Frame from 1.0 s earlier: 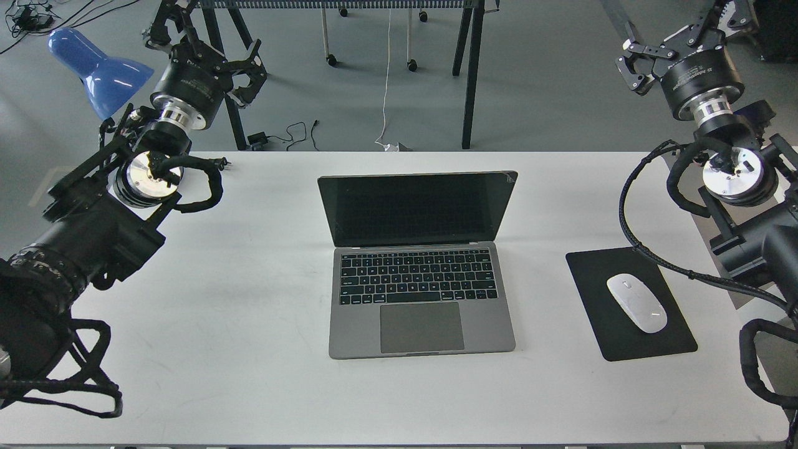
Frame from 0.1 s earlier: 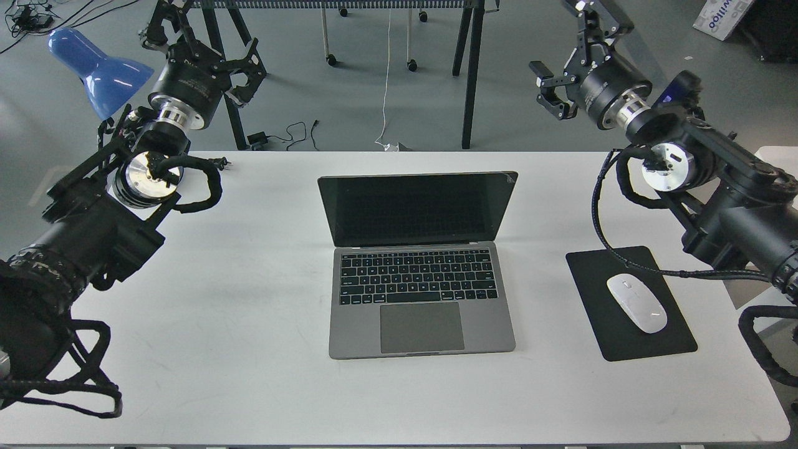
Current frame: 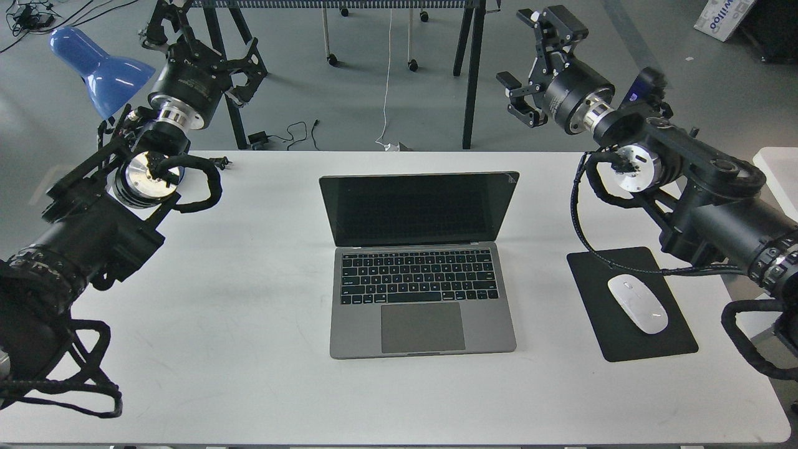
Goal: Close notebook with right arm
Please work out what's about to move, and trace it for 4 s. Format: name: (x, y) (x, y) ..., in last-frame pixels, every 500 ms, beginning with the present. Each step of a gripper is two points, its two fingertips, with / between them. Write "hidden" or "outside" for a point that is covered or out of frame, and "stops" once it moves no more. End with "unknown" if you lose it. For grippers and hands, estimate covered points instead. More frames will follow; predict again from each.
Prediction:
grey laptop: (419, 264) (419, 264) (419, 274) (420, 286) (420, 294) stops
robot's right gripper: (523, 13)/(503, 71) (457, 59)/(448, 113) (434, 90)/(434, 142) (437, 132)/(439, 183) (422, 174)/(430, 222) (402, 244)/(417, 287) (399, 283)/(418, 322) (405, 293)/(424, 332) (431, 173)/(438, 219)

